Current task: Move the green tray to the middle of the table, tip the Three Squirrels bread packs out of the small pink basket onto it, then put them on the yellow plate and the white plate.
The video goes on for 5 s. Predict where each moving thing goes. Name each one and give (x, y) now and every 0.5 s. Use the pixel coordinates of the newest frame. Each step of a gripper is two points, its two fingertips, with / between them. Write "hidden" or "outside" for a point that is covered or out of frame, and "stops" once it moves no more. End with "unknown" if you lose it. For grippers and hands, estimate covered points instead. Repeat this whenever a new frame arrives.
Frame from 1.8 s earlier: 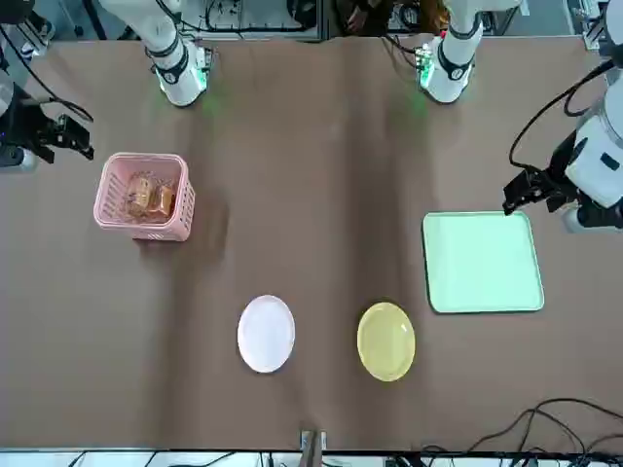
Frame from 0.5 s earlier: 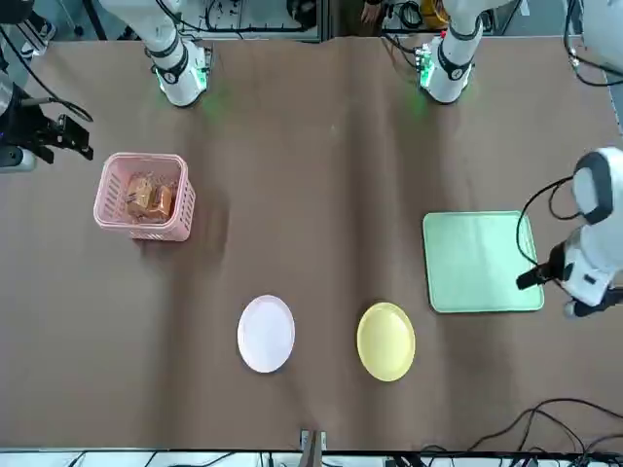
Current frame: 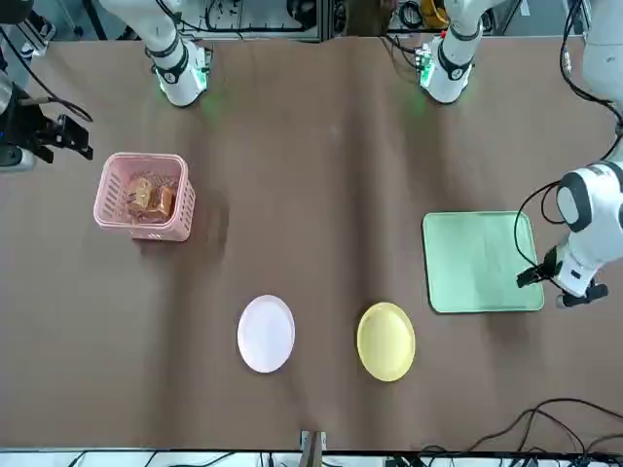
green tray: (483, 262) (483, 262) (482, 262) (462, 260) (443, 258) (405, 228) (361, 204) (321, 208) stops
left gripper: (92, 158)/(52, 161) (92, 158)/(52, 161) (92, 158)/(52, 161) (91, 157)/(52, 161) (91, 157)/(52, 161) (89, 156)/(50, 159) (88, 156)/(50, 159) (103, 160)/(67, 164) (139, 172)/(108, 179) (177, 180)/(152, 190) (198, 185)/(177, 193)
right gripper: (519, 285)/(536, 281) (521, 276)/(534, 273) (523, 271)/(530, 270) (508, 260)/(514, 261) (494, 249)/(499, 252) (455, 229)/(459, 233) (410, 211)/(414, 217) (369, 210)/(373, 215) (377, 222)/(387, 228) (415, 245)/(439, 248) (474, 263)/(509, 263)

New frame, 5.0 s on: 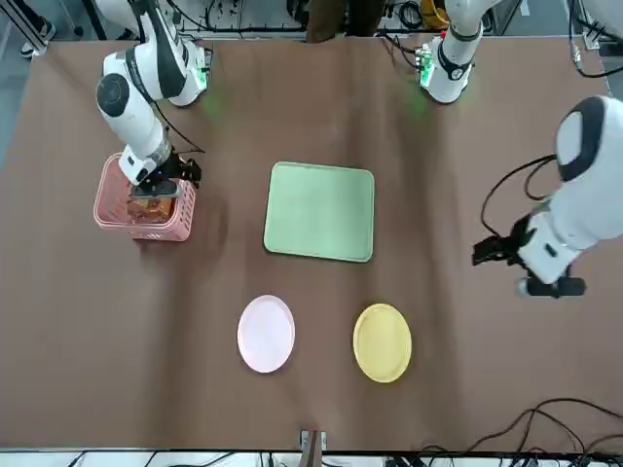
small pink basket: (144, 197) (144, 197) (144, 197) (144, 197) (143, 198) (147, 195) (189, 189) (252, 188) (294, 188) (317, 187) (330, 187)
wrapped bread pack: (140, 194) (140, 194) (140, 195) (140, 196) (139, 196) (139, 197) (171, 190) (229, 188) (272, 190) (296, 190) (309, 192)
wrapped bread pack: (162, 199) (162, 199) (160, 201) (160, 202) (157, 202) (157, 201) (192, 189) (250, 183) (290, 182) (311, 182) (320, 186)
left gripper: (198, 185)/(177, 193) (201, 192)/(182, 199) (197, 193)/(184, 199) (193, 193)/(185, 197) (190, 189)/(184, 192) (192, 180)/(186, 183) (228, 163)/(222, 166) (283, 157)/(278, 160) (321, 157)/(315, 161) (340, 157)/(334, 161) (349, 161)/(343, 165)
right gripper: (474, 263)/(509, 263) (501, 270)/(540, 268) (520, 243)/(562, 239) (531, 225)/(574, 220) (518, 220)/(562, 218) (498, 213)/(542, 215) (488, 212)/(532, 215) (488, 215)/(530, 217) (488, 216)/(530, 218) (490, 217)/(532, 218) (494, 216)/(536, 216)

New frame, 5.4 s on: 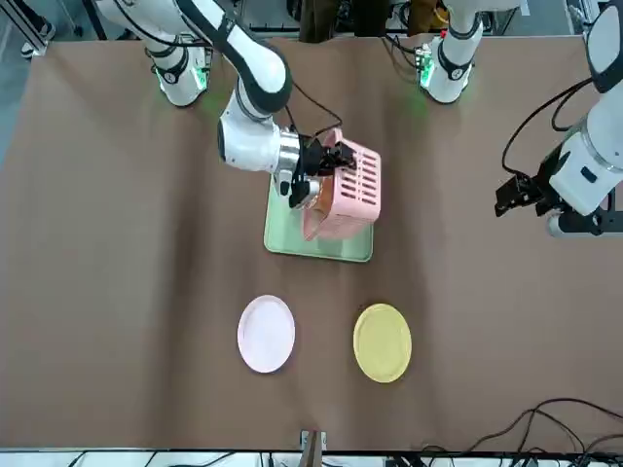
small pink basket: (341, 187) (352, 185) (359, 185) (357, 184) (355, 184) (353, 185) (352, 188) (347, 191) (348, 187) (354, 187) (360, 194)
wrapped bread pack: (319, 194) (328, 193) hidden hidden hidden hidden (311, 191) (297, 194) (286, 196) stops
wrapped bread pack: (328, 189) (334, 186) hidden hidden hidden hidden (320, 203) (315, 202) stops
left gripper: (355, 163)/(349, 167) (363, 158)/(358, 162) (365, 154)/(360, 158) (360, 150)/(356, 155) (355, 147)/(351, 152) (350, 146)/(347, 151) (345, 149)/(343, 154) (338, 152)/(336, 157) (338, 148)/(336, 153) (342, 149)/(340, 154) (346, 155)/(344, 160)

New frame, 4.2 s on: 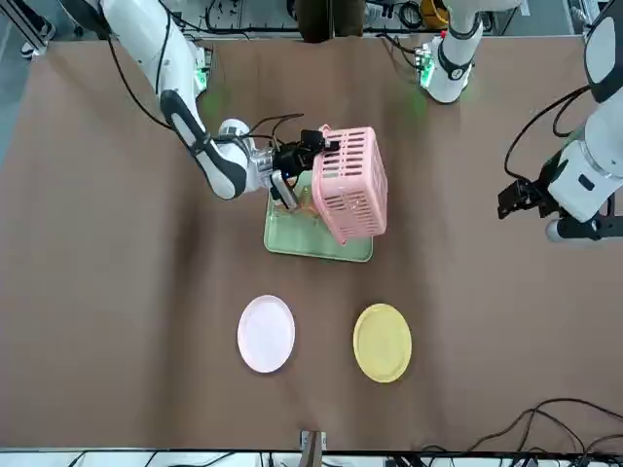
small pink basket: (350, 183) (356, 190) (362, 197) (368, 203) (371, 210) (373, 217) (382, 199) (351, 196) (297, 204) (224, 229) (143, 214)
left gripper: (340, 145)/(338, 150) (344, 151)/(342, 156) (348, 158)/(346, 163) (351, 164)/(349, 169) (354, 171)/(352, 175) (357, 177)/(355, 182) (366, 159)/(364, 164) (343, 156)/(340, 162) (296, 168)/(292, 173) (233, 198)/(228, 203) (168, 193)/(163, 197)
right gripper: (500, 218)/(542, 216) (499, 218)/(541, 216) (498, 217)/(540, 216) (496, 217)/(539, 216) (496, 220)/(539, 219) (496, 223)/(538, 222) (494, 226)/(536, 225) (484, 237)/(522, 237) (449, 238)/(476, 240) (375, 201)/(391, 209) (325, 198)/(345, 206)

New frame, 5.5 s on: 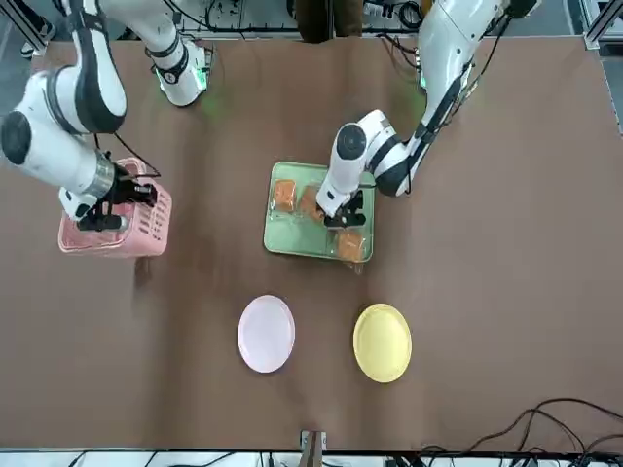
small pink basket: (115, 212) (120, 217) (125, 223) stops
wrapped bread pack: (335, 211) hidden hidden hidden hidden hidden hidden (356, 197) stops
left gripper: (155, 200)/(149, 204) (164, 206)/(156, 210) (173, 212)/(163, 216) (143, 211)/(117, 214) (97, 194)/(58, 196) (75, 181)/(33, 181) (73, 177)/(31, 176) (73, 174)/(30, 172) (74, 174)/(31, 172) stops
right gripper: (323, 216)/(342, 221) (325, 218)/(343, 219) (326, 220)/(343, 216) (330, 220)/(348, 213) (338, 219)/(354, 212) (331, 218)/(348, 210) (313, 217)/(333, 209) (293, 218)/(316, 212) (281, 226)/(304, 220) (275, 219)/(298, 215) (274, 210)/(298, 205)

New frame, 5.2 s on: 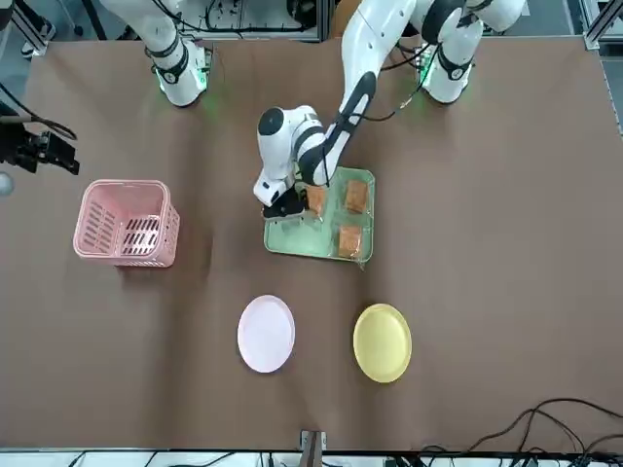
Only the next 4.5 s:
wrapped bread pack: (314, 199) (316, 192) (318, 187) (318, 186) (319, 189) (319, 189) (319, 189) (318, 190) (318, 193) (317, 199)
right gripper: (275, 207)/(299, 202) (275, 198)/(300, 195) (278, 194)/(302, 190) (275, 191)/(300, 187) (292, 190)/(317, 184) (309, 197)/(332, 190) (307, 193)/(329, 191) (307, 190)/(326, 191) (308, 194)/(325, 195) (309, 200)/(322, 201)

